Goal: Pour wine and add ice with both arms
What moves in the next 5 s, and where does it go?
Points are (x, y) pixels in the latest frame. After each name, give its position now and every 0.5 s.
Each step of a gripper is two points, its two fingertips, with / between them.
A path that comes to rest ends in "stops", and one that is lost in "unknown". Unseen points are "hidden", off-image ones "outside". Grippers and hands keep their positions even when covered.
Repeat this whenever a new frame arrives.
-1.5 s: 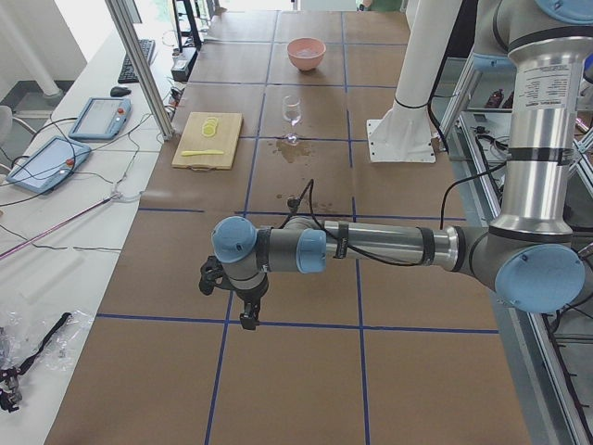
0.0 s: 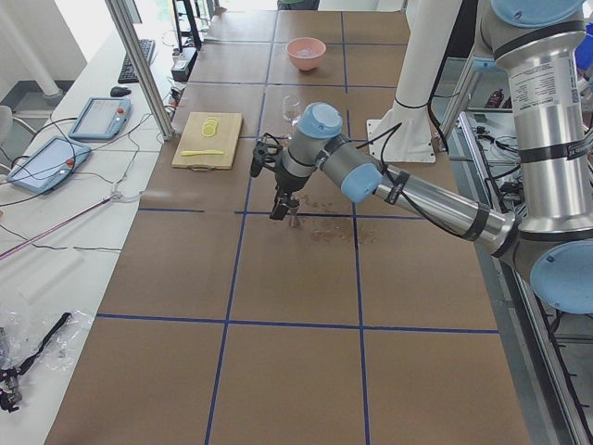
robot's left gripper: (274, 218)/(280, 192) (301, 210)/(302, 185) (320, 210)/(317, 188) (319, 216)/(316, 196) (309, 221)/(306, 201) (304, 225)/(302, 206) (300, 222)/(298, 204) (295, 222)/(294, 206) (293, 221)/(291, 205) (290, 221)/(288, 206) (288, 221)/(286, 209)

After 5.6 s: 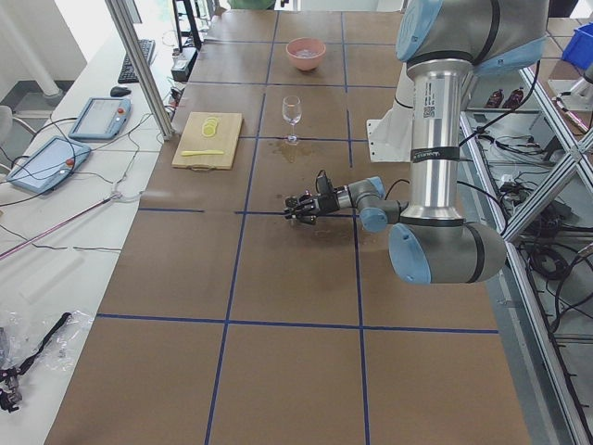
steel jigger: (292, 210) (285, 193) (279, 175) (273, 157) (274, 138) (275, 119) (279, 107) (285, 103) (291, 99) stops
robot's left gripper: (285, 217)/(285, 212) (276, 206)/(275, 201) (270, 181)/(270, 177) (265, 164)/(265, 159) (263, 148)/(264, 144) (265, 126)/(266, 122) (273, 113)/(274, 109) (282, 107)/(283, 104) (283, 107)/(285, 105) (281, 104)/(283, 103) (280, 102)/(282, 103)

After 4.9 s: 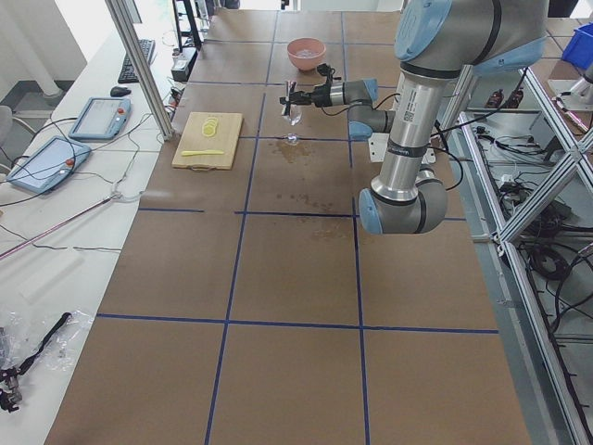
steel jigger: (289, 98) (288, 99) (287, 99) (287, 99) (286, 99) (286, 99) (287, 99) (289, 99) (291, 99) (291, 114) (289, 144)
robot's left gripper: (280, 102)/(282, 103) (280, 101)/(282, 103) (279, 99)/(281, 102) (279, 98)/(280, 101) (278, 97)/(280, 101) (279, 96)/(280, 101) (279, 94)/(280, 99) (279, 94)/(281, 98) (281, 93)/(283, 94) (281, 114)/(283, 113) (280, 151)/(282, 150)
robot's right gripper: (285, 14)/(289, 11) (286, 15)/(289, 12) (286, 16)/(290, 12) (286, 16)/(290, 12) (286, 16)/(290, 12) (286, 16)/(290, 12) (286, 17)/(290, 13) (285, 25)/(288, 20) (290, 34)/(292, 27) stops

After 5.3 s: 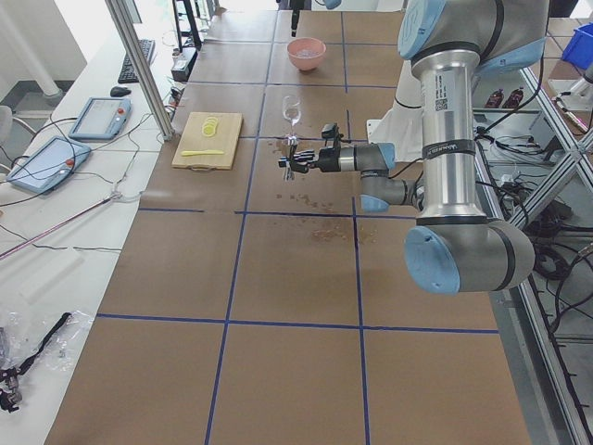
steel jigger: (288, 164) (286, 166) (286, 166) (286, 166) (286, 167) (286, 171) (287, 178) (290, 189) (292, 197) (292, 201) (293, 205)
clear ice cube: (306, 53) (306, 53) (306, 53) (306, 53) (306, 53) (304, 48) (302, 43) (301, 39) (301, 36) stops
robot's left gripper: (279, 164)/(281, 161) (277, 166)/(279, 163) (277, 166)/(279, 163) (277, 166)/(279, 164) (277, 167)/(279, 164) (277, 169)/(279, 167) (277, 181)/(278, 178) (281, 193)/(282, 189) (285, 206)/(286, 202) (284, 209)/(285, 205) (285, 212)/(285, 207)
robot's right gripper: (295, 41)/(297, 34) (303, 52)/(304, 43) (307, 57)/(308, 49) (308, 59)/(308, 52) (307, 60)/(308, 53) (306, 57)/(307, 54) (303, 48)/(303, 46) (303, 44)/(303, 42) (303, 39)/(303, 37) stops

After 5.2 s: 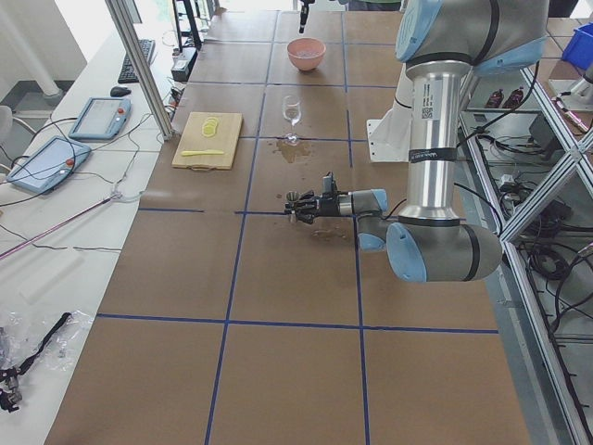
clear ice cube: (301, 33) (301, 33) (301, 33) (300, 33) (298, 33) (298, 33) (297, 34) (296, 35) (295, 40) (294, 49) (294, 62)
robot's left gripper: (285, 211)/(286, 207) (285, 209)/(286, 205) (285, 210)/(286, 205) (286, 213)/(287, 204) (287, 216)/(289, 204) (289, 221)/(292, 203) (292, 224)/(296, 206) (298, 225)/(303, 206) (311, 223)/(317, 203) (333, 222)/(338, 201) (343, 229)/(347, 207)
robot's right gripper: (303, 37)/(303, 36) (303, 37)/(303, 36) (303, 37)/(303, 36) (302, 37)/(302, 36) (300, 37)/(300, 36) (300, 38)/(300, 36) (300, 38)/(300, 37) (298, 39)/(298, 37) (296, 43)/(296, 42) (296, 52)/(296, 52) (295, 62)/(295, 61)

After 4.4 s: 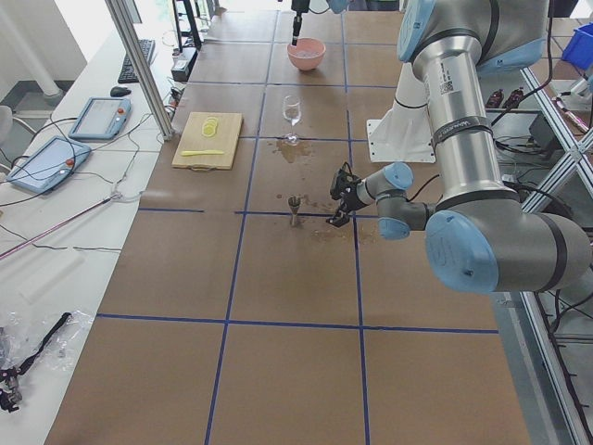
clear ice cube: (294, 45) (294, 58) (295, 71) (297, 82) (297, 89) (295, 91) (293, 94) (293, 100) (292, 109) (292, 115) (292, 115)
robot's left gripper: (327, 221)/(333, 200) (342, 228)/(346, 206) (339, 232)/(344, 210) (326, 225)/(333, 204) (306, 219)/(318, 198) (298, 223)/(311, 203) (298, 224)/(310, 204) (291, 235)/(306, 215) (278, 263)/(295, 240) (268, 280)/(284, 253) (231, 275)/(249, 247)
robot's right gripper: (295, 50)/(295, 49) (295, 59)/(295, 58) (296, 78)/(296, 77) (297, 89)/(297, 88) (298, 94)/(298, 92) (296, 97)/(296, 96) (293, 98)/(293, 96) (289, 93)/(290, 88) (275, 75)/(277, 70) (270, 57)/(269, 50) (269, 42)/(266, 32)

